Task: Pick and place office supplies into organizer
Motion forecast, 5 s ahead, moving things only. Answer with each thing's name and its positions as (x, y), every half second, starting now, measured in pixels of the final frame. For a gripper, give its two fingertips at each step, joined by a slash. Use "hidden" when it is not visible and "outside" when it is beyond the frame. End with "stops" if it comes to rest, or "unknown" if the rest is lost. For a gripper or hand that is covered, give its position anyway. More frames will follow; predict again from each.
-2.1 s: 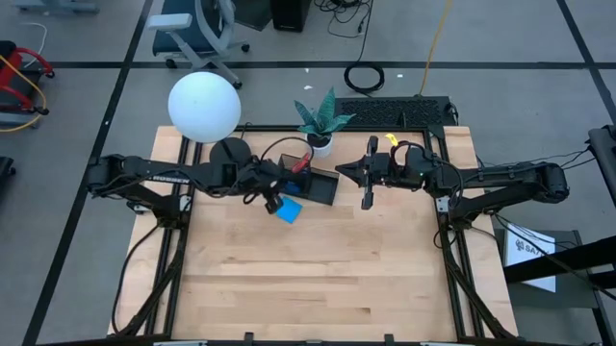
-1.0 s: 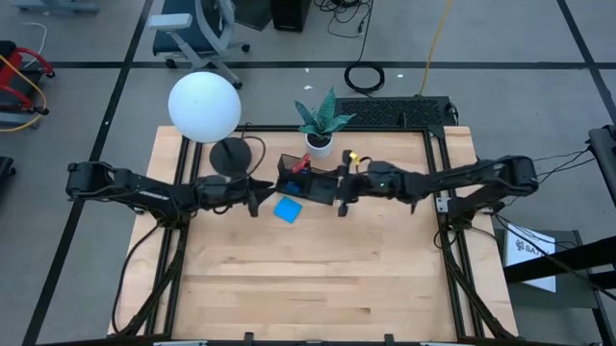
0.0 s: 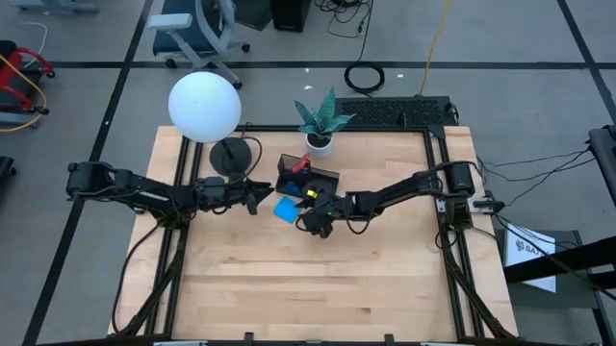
blue sticky note pad: (288, 210) (288, 210) (288, 210) (288, 210) (288, 210) (288, 209) (287, 207) (288, 206) (295, 210) (303, 214) (304, 216)
robot's left gripper: (272, 184)/(275, 189) (268, 189)/(272, 193) (268, 193)/(272, 197) (276, 197)/(281, 201) (282, 201)/(287, 205) (283, 201)/(287, 205) (283, 200)/(287, 204) (283, 200)/(287, 204) (283, 201)/(287, 205) (286, 200)/(288, 203) (288, 206)/(288, 206)

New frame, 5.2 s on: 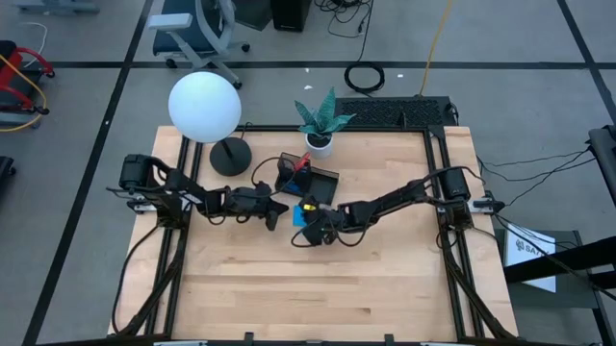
robot's left gripper: (289, 208)/(289, 209) (290, 205)/(292, 208) (292, 205)/(295, 210) (291, 204)/(294, 208) (290, 202)/(294, 206) (294, 204)/(298, 207) (300, 208)/(303, 212) (300, 208)/(303, 212) (301, 210)/(304, 214) (304, 211)/(306, 216) (301, 205)/(304, 211)
robot's right gripper: (303, 218)/(300, 214) (309, 215)/(304, 207) (307, 213)/(302, 204) (320, 211)/(315, 203) (320, 214)/(315, 206) (321, 212)/(316, 205) (313, 213)/(309, 206) (308, 214)/(306, 211) (307, 215)/(307, 215) (307, 213)/(307, 213) (307, 205)/(307, 205)

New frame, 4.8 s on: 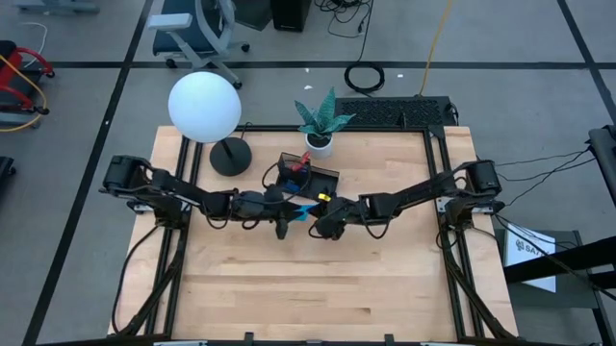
blue sticky note pad: (304, 210) (307, 195) (311, 186) (315, 179) (317, 177) (318, 181) (319, 185) (323, 187) stops
robot's left gripper: (303, 208)/(305, 213) (300, 204)/(302, 210) (299, 203)/(302, 209) (299, 203)/(302, 209) (299, 202)/(302, 208) (299, 202)/(301, 208) (299, 202)/(301, 208) (299, 203)/(301, 209) (296, 204)/(298, 210) (285, 197)/(286, 205) (273, 195)/(274, 203)
robot's right gripper: (307, 210)/(307, 210) (310, 194)/(310, 194) (320, 183)/(320, 183) (323, 176)/(323, 176) (325, 171)/(325, 171) (328, 181)/(328, 178) (329, 183)/(327, 175) (332, 181)/(331, 170) (332, 180)/(334, 168) (332, 188)/(334, 175) (331, 198)/(334, 184)

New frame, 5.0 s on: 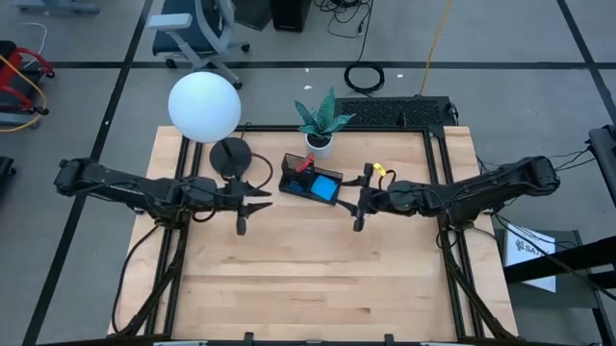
robot's left gripper: (273, 195)/(274, 203) (263, 185)/(264, 193) (250, 180)/(252, 188) (242, 167)/(245, 175) (242, 165)/(244, 173) (237, 164)/(239, 171) (220, 160)/(222, 167) (216, 162)/(217, 169) (224, 168)/(225, 175) (231, 176)/(233, 184) (240, 195)/(240, 203)
robot's right gripper: (331, 198)/(334, 184) (349, 199)/(351, 185) (378, 202)/(378, 186) (397, 180)/(400, 165) (422, 178)/(424, 163) (430, 176)/(431, 161) (445, 171)/(446, 157) (453, 174)/(455, 160) (418, 182)/(421, 169) (395, 196)/(398, 182) (384, 201)/(387, 188)

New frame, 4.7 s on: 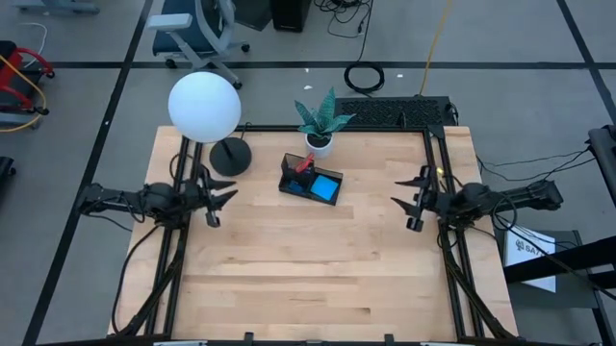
robot's left gripper: (236, 182)/(237, 190) (240, 201)/(240, 209) (241, 202)/(240, 211) stops
robot's right gripper: (390, 199)/(393, 186) (383, 201)/(385, 189) (382, 218)/(381, 206) stops

